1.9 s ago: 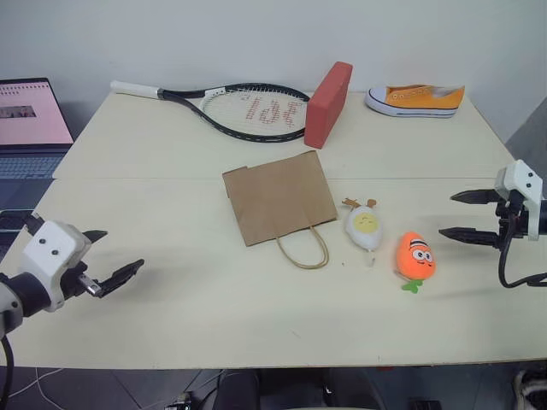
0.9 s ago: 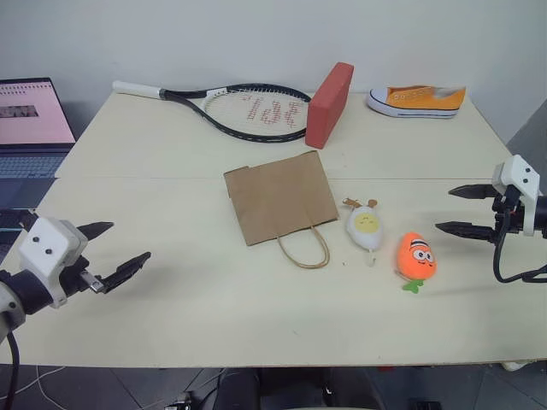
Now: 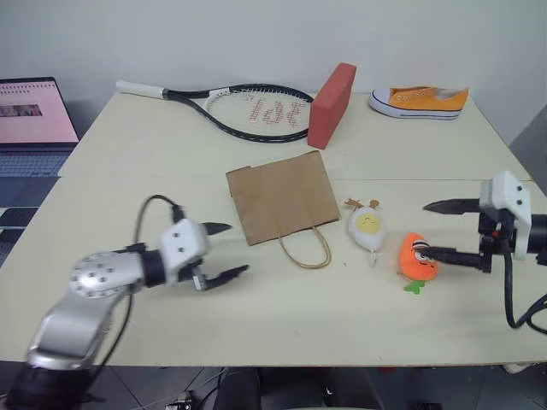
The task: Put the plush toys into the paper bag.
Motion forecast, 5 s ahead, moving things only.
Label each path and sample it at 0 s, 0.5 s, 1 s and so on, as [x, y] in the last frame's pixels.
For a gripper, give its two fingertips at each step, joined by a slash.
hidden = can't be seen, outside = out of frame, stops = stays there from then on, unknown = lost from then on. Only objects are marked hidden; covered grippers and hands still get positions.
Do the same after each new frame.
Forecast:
brown paper bag: [281, 198] [289, 197] [289, 197] [289, 197] [289, 197] [291, 198] [293, 198] [291, 196] [287, 191] [288, 192] [292, 196]
left gripper: [232, 226]/[249, 266] [300, 237]/[309, 277] [315, 231]/[324, 271] [322, 238]/[326, 261] [326, 245]/[328, 250] [329, 214]/[329, 217] [330, 202]/[331, 206] [322, 160]/[323, 165] [314, 110]/[315, 114] [318, 128]/[319, 132] [327, 164]/[327, 167]
right gripper: [423, 208]/[414, 249] [388, 230]/[382, 277] [387, 242]/[379, 289] [389, 247]/[381, 293] [383, 245]/[372, 288] [353, 242]/[344, 266] [313, 223]/[306, 233] [303, 225]/[298, 230] [298, 228]/[294, 231] [307, 228]/[304, 231] [330, 230]/[328, 233]

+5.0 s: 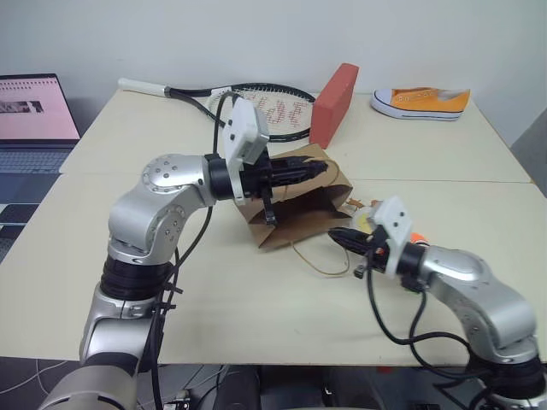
brown paper bag: [292, 196] [296, 198] [297, 199] [298, 199] [299, 200] [303, 196] [301, 201] [304, 201] [302, 200] stops
fried egg plush toy: [367, 226] [368, 226] [369, 223] [354, 218] [335, 213] hidden [315, 210] stops
orange carrot plush toy: [417, 260] [417, 260] [417, 260] [418, 260] [419, 260] [421, 261] [421, 261] [421, 261] [421, 261] [415, 259] [363, 249]
left gripper: [327, 164]/[327, 167] [336, 180]/[337, 184] [336, 182]/[336, 185] [338, 182]/[339, 185] [341, 183]/[342, 186] [344, 184]/[344, 187] [344, 182]/[344, 185] [349, 183]/[350, 186] [349, 184]/[350, 187] [344, 184]/[344, 188] [341, 179]/[342, 183]
right gripper: [330, 230]/[328, 233] [366, 231]/[354, 247] [377, 226]/[368, 236] [361, 219]/[354, 227] [340, 211]/[333, 218] [324, 203]/[316, 211] [329, 201]/[303, 220] [367, 219]/[346, 257] [442, 247]/[412, 272] [428, 256]/[415, 269] [377, 250]/[371, 260]

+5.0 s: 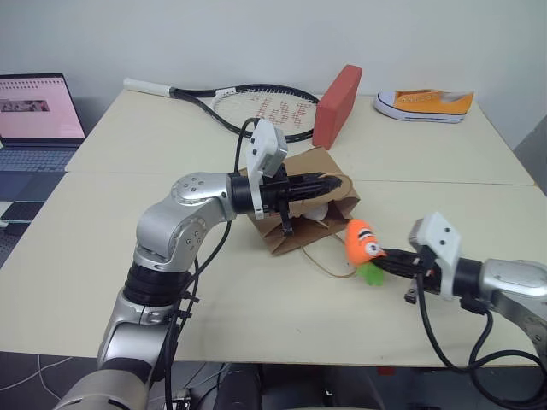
brown paper bag: [300, 200] [301, 201] [300, 201] [295, 201] [297, 200] [297, 199] [297, 199] [292, 196] [308, 194] [318, 193] [319, 192]
orange carrot plush toy: [363, 249] [305, 234] [291, 225] [285, 219] [287, 219] [290, 220] [290, 220] [285, 213] [293, 205] [298, 201] hidden
left gripper: [341, 179]/[342, 183] [343, 181]/[344, 184] [345, 184]/[346, 187] [346, 182]/[347, 185] [343, 179]/[344, 183] [341, 177]/[342, 180] [341, 176]/[341, 179] [324, 171]/[324, 174] [320, 141]/[320, 145] [316, 129]/[318, 136] [287, 143]/[297, 160]
right gripper: [377, 250]/[371, 260] [315, 231]/[310, 241] [298, 220]/[293, 228] [297, 211]/[285, 225] [322, 224]/[309, 253] [346, 240]/[332, 280] [350, 244]/[336, 260] [338, 238]/[336, 242] [364, 199]/[363, 202] [378, 176]/[376, 183] [383, 178]/[376, 202]

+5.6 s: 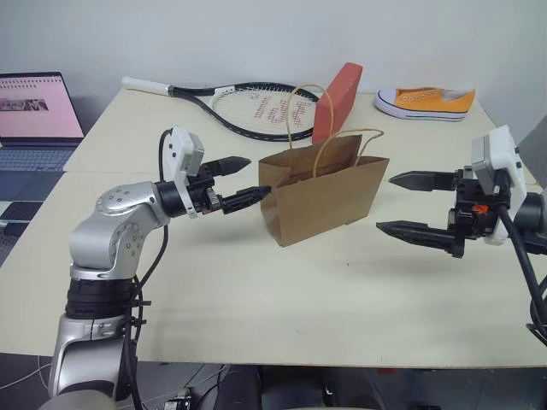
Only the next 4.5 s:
brown paper bag: [320, 190] [320, 190] [320, 191] [320, 191] [321, 192] [321, 192] [321, 195] [330, 202] [340, 212] [349, 220]
left gripper: [251, 161]/[272, 189] [254, 165]/[272, 187] [263, 170]/[278, 195] [266, 174]/[278, 201] [273, 175]/[286, 205] [278, 174]/[297, 197] [285, 184]/[288, 189] [289, 186]/[293, 196] [294, 187]/[299, 204] [287, 186]/[296, 217]
right gripper: [389, 180]/[376, 225] [381, 184]/[370, 230] [375, 188]/[368, 237] [375, 190]/[368, 239] [375, 190]/[368, 239] [374, 188]/[364, 236] [373, 184]/[361, 233] [392, 191]/[376, 239] [416, 201]/[398, 247] [432, 208]/[415, 252]

